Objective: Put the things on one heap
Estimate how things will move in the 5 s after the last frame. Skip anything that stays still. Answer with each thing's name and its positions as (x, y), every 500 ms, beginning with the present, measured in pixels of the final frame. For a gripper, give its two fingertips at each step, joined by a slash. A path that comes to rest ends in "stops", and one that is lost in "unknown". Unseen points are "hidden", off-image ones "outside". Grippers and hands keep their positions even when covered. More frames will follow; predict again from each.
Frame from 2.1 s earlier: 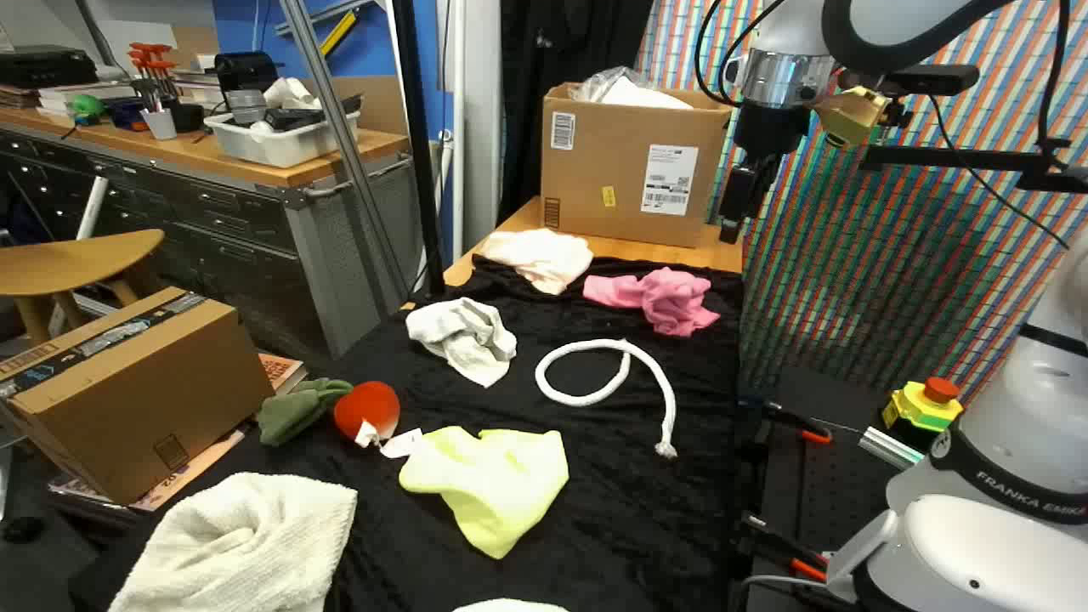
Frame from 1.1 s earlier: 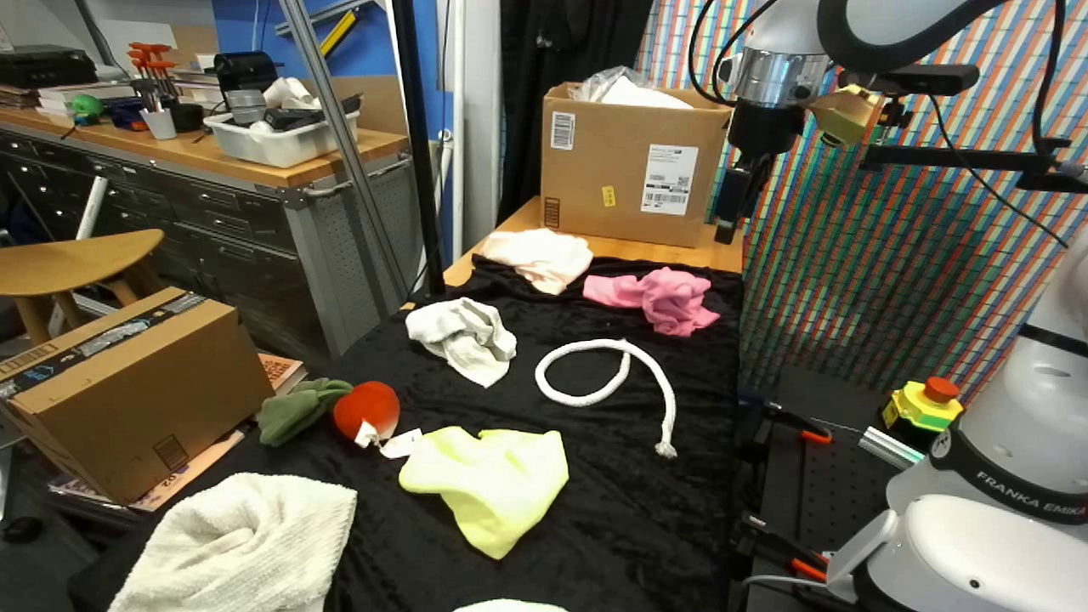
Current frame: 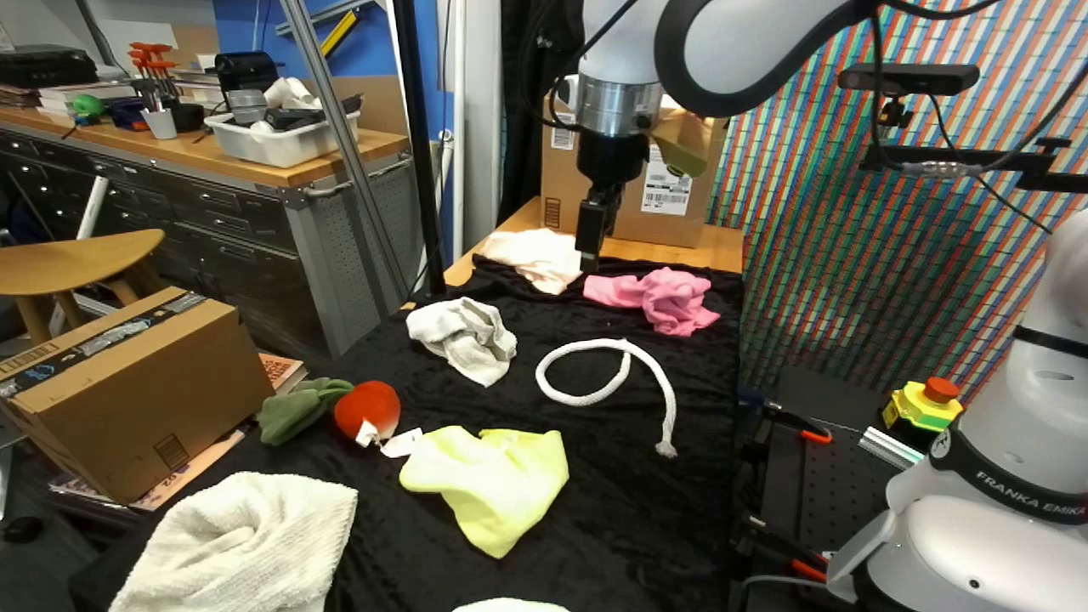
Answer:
gripper: (604, 233)/(589, 268) (549, 198)/(530, 225) (541, 202)/(520, 222) (553, 218)/(529, 233) (568, 237)/(543, 250) (567, 255)/(542, 268) (564, 264)/(540, 278) (560, 269)/(547, 277) (557, 271)/(555, 273) (560, 261)/(558, 263) (578, 237)/(576, 239)

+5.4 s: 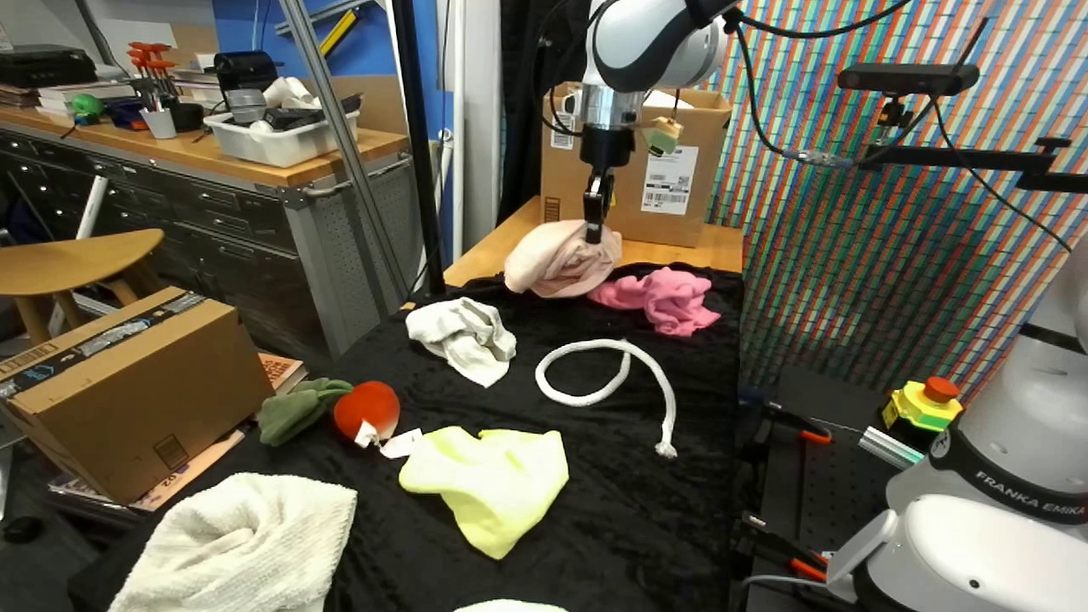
pale peach cloth: (561, 260) (574, 287) (583, 310) (590, 358) (595, 367) stops
gripper: (595, 240)/(594, 242) (606, 249)/(607, 252) (615, 254)/(617, 257) (621, 275)/(625, 288) (628, 250)/(633, 278) (648, 260)/(644, 285) (656, 278)/(645, 303) (659, 287)/(646, 308) (655, 295)/(650, 303) (655, 292)/(653, 294) (648, 267)/(647, 269)

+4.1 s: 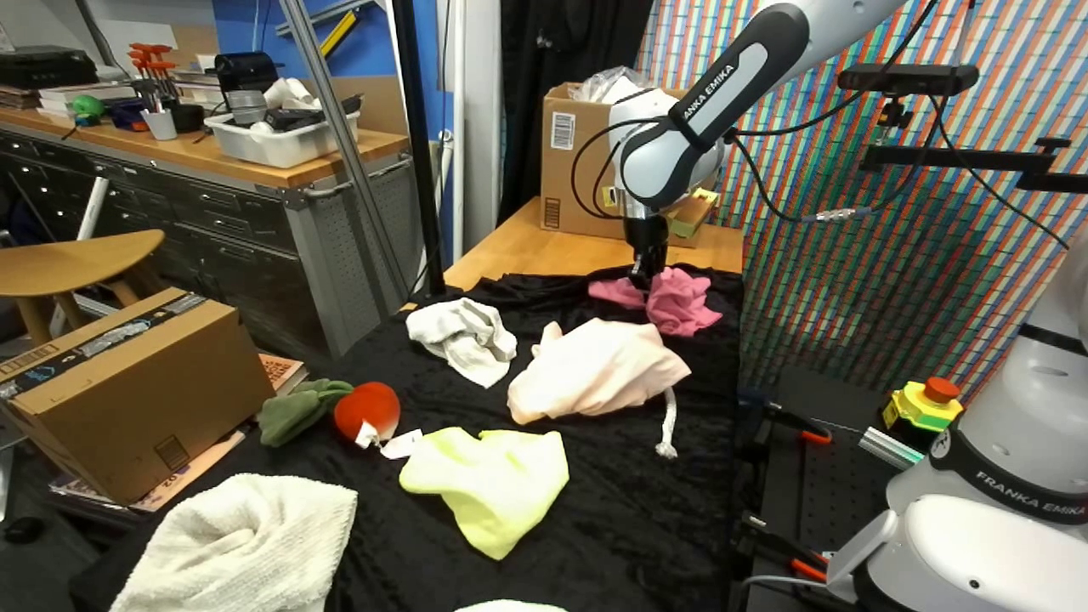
bright pink cloth: (661, 299) (653, 291) (644, 282) (627, 284) (616, 297) (614, 321) stops
gripper: (654, 297)/(651, 301) (655, 287)/(654, 289) (641, 260)/(641, 262) (620, 247)/(621, 250) (614, 267)/(616, 270) (614, 288)/(625, 302) (592, 261)/(614, 293) (538, 247)/(555, 284) (445, 272)/(440, 314) (425, 292)/(406, 330) (439, 296)/(416, 332)

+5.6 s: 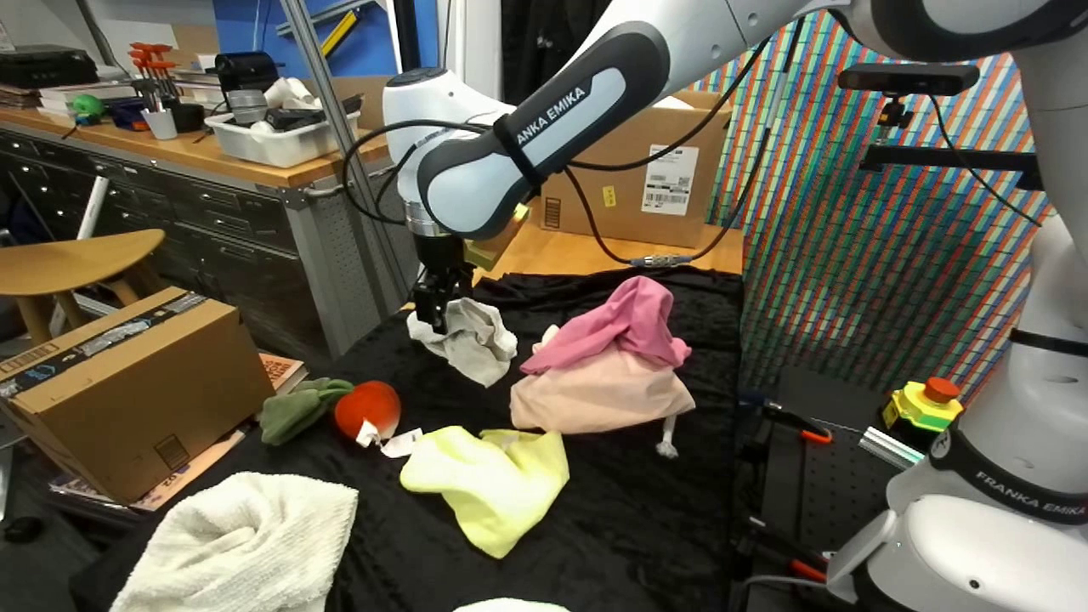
light grey cloth: (466, 337) (466, 339) (467, 340) (472, 340) (479, 323) (499, 299) (530, 288) (554, 283) (560, 287) (548, 311) (545, 323)
gripper: (466, 295)/(443, 330) (479, 301)/(456, 334) (473, 318)/(462, 333) (478, 326)/(475, 331) (483, 301)/(481, 305) (518, 268)/(517, 272) (561, 254)/(561, 258) (592, 244)/(593, 247) (594, 253)/(595, 256) (564, 303)/(564, 307) (560, 298)/(561, 318)

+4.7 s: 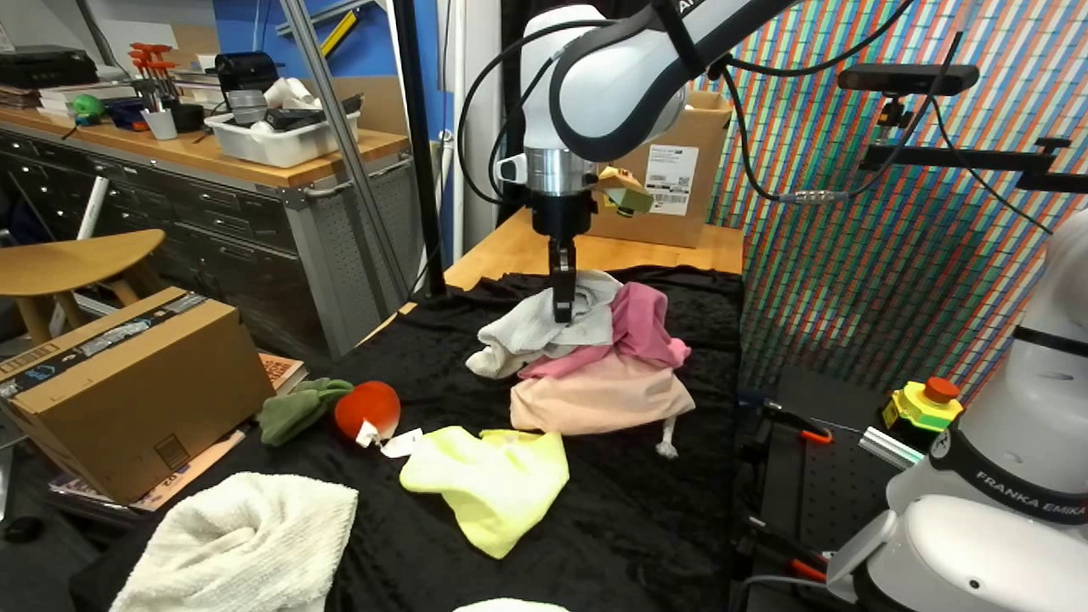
gripper: (562, 308)/(563, 319) (551, 278)/(552, 305) (504, 257)/(498, 291) (445, 304)/(426, 345) (406, 344)/(369, 384) (393, 357)/(346, 394) (395, 371)/(343, 407) (387, 384)/(333, 417) (380, 391)/(339, 417) (373, 400)/(360, 408) (389, 398)/(381, 403)

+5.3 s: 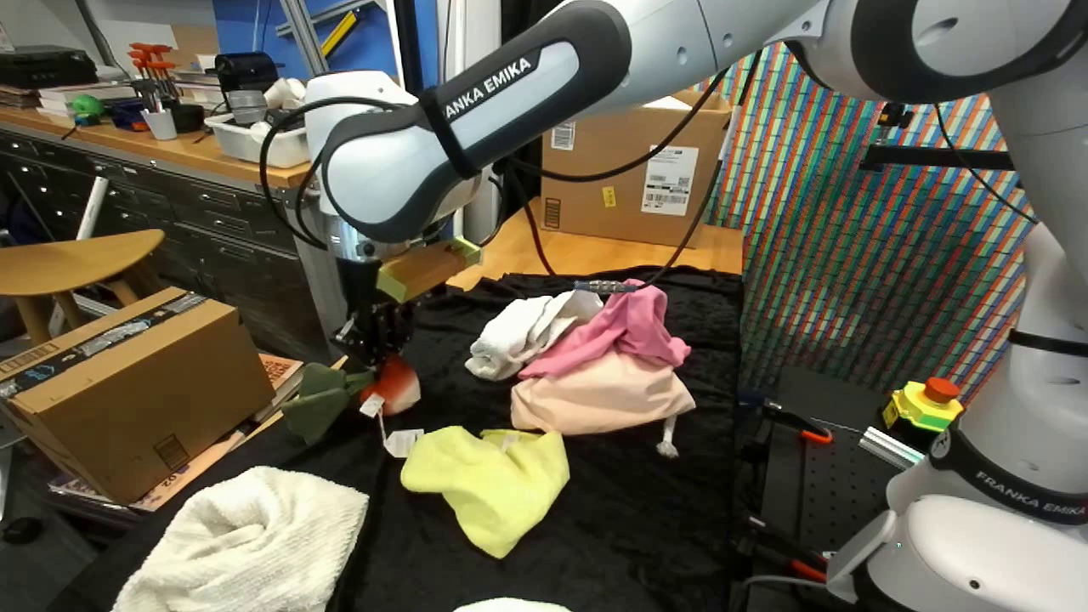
red plush radish with green leaves: (354, 394) (395, 350) (461, 321) (518, 304) (551, 305) (540, 322) stops
gripper: (393, 374)/(385, 380) (415, 324)/(408, 329) (486, 301)/(481, 305) (548, 288)/(544, 291) (585, 295)/(581, 298) (573, 322)/(569, 326) (569, 333)/(564, 337) (570, 313)/(553, 329) (551, 269)/(528, 301) (497, 280)/(481, 321) (435, 324)/(420, 374)

